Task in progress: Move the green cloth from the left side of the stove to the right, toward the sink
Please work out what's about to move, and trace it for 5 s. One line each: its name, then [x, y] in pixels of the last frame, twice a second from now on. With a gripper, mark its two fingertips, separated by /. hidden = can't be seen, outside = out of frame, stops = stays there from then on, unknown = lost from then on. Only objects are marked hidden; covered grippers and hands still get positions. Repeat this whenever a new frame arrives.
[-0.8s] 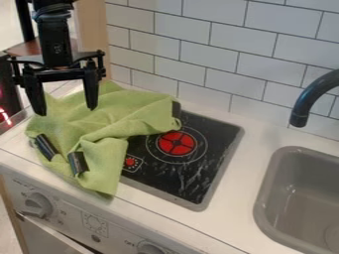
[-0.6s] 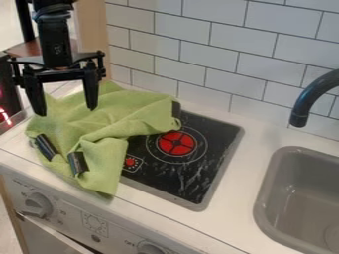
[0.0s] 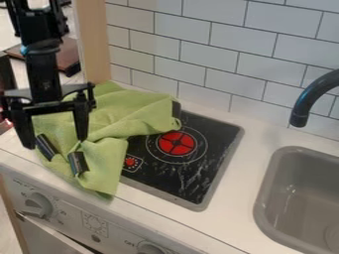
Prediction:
green cloth: [97, 131] [97, 132] [97, 132] [97, 132] [96, 133] [96, 133] [96, 132] [101, 129] [112, 130] [121, 145] [128, 150]
black robot gripper: [30, 148]/[82, 141] [28, 159]/[79, 153] [40, 166]/[89, 164] [46, 168]/[94, 168] [58, 168]/[90, 168] [68, 169]/[84, 169] [74, 165]/[83, 165] [88, 151]/[96, 151] [117, 143]/[125, 143] [157, 163]/[169, 164] [158, 170]/[187, 174]

